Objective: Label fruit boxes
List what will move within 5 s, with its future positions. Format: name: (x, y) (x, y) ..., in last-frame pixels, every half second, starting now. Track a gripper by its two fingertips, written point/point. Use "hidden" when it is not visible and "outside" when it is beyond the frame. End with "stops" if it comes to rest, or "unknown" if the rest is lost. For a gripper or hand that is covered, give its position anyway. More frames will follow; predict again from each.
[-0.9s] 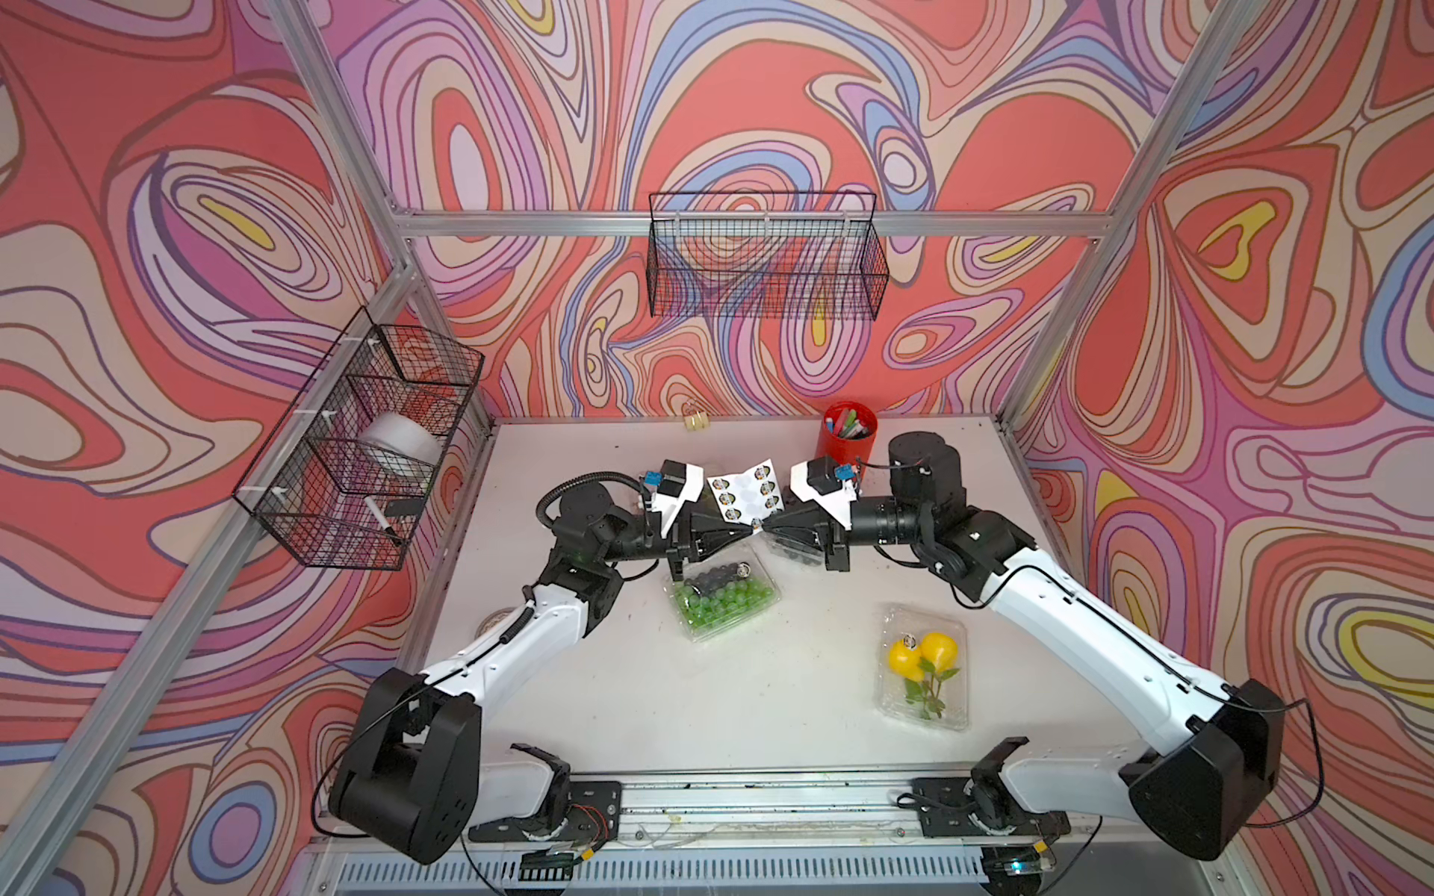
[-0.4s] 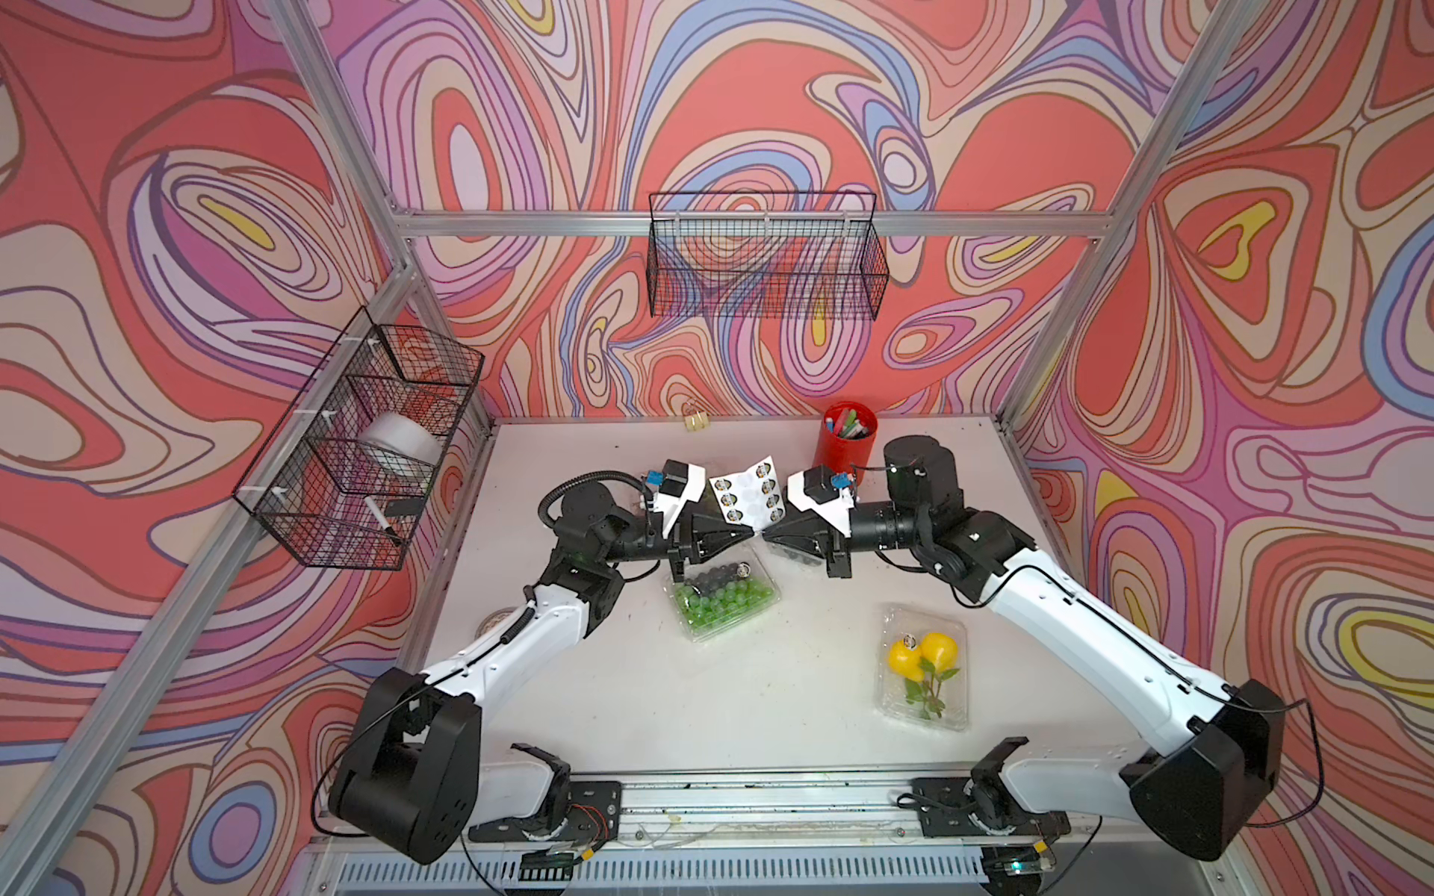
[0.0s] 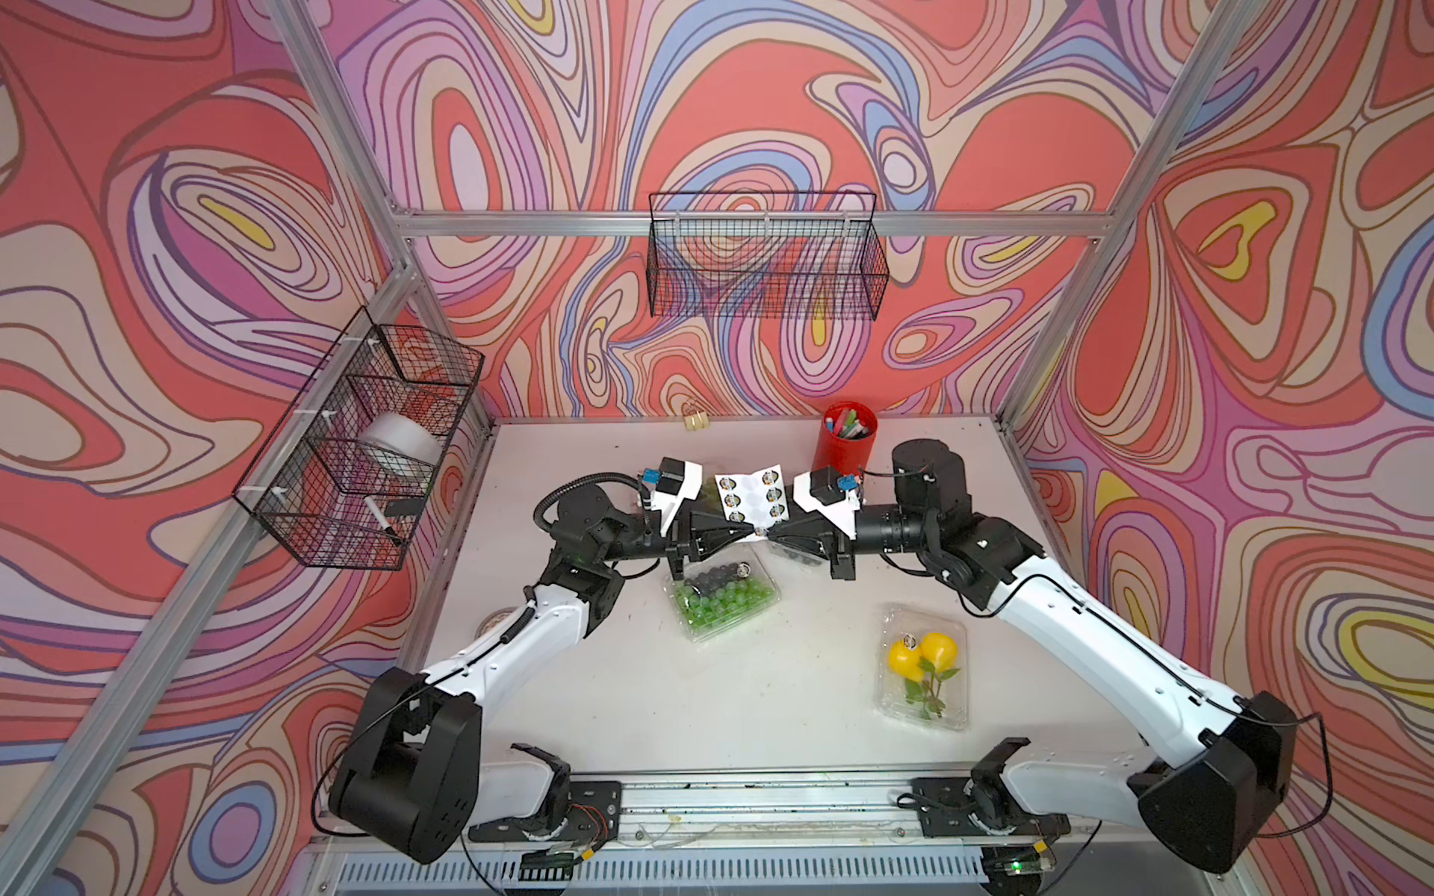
white sticker sheet: (753, 497) (751, 495) (690, 461) (641, 473) (638, 526) (634, 580) (639, 625) stops
small round fruit sticker: (768, 531) (771, 533) (735, 508) (704, 502) (698, 503) (692, 503) stops
robot's left gripper: (752, 527)/(752, 528) (751, 522)/(751, 522) (694, 491)/(694, 491) (647, 498)/(647, 498) (643, 582)/(643, 582) (649, 623)/(649, 623) (619, 647)/(635, 637) (624, 571)/(629, 568) (656, 508)/(656, 508) (675, 506)/(675, 506) (681, 498)/(681, 498)
robot's right gripper: (768, 534)/(768, 534) (772, 535)/(772, 535) (737, 508)/(737, 508) (704, 504)/(704, 504) (693, 502)/(693, 502) stops

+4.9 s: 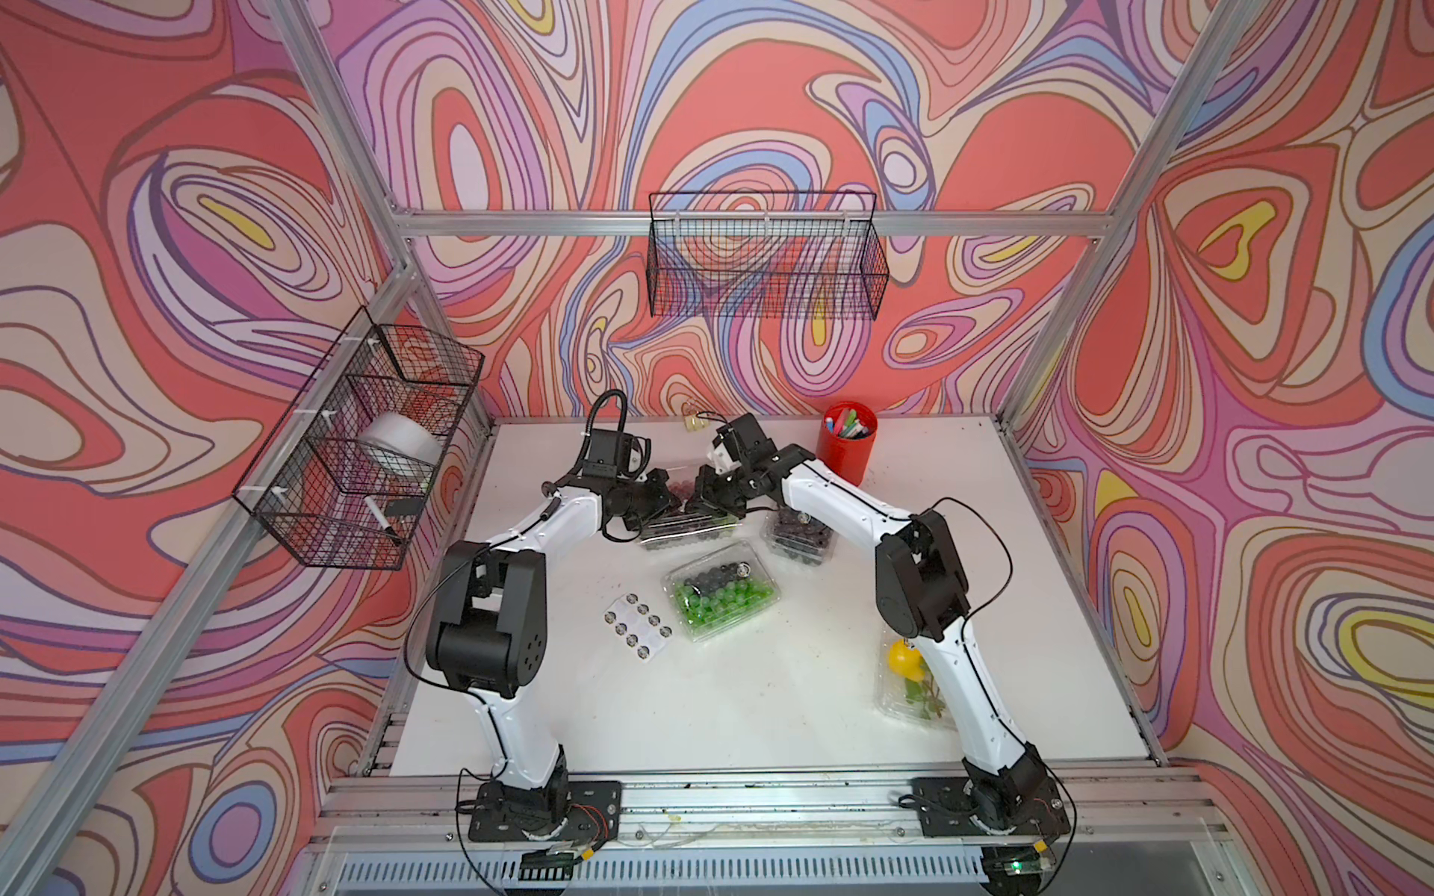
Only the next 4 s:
robot's left gripper: (680, 502)/(680, 502) (685, 503)/(685, 503) (685, 502)/(685, 502) (653, 486)/(667, 480) (557, 567)/(609, 554) (539, 572)/(595, 565) (543, 543)/(597, 538) stops
robot's right gripper: (687, 507)/(688, 507) (688, 508)/(689, 509) (702, 501)/(709, 503) (773, 467)/(814, 475) (882, 517)/(939, 517) (897, 538)/(950, 540) (898, 523)/(950, 524) stops

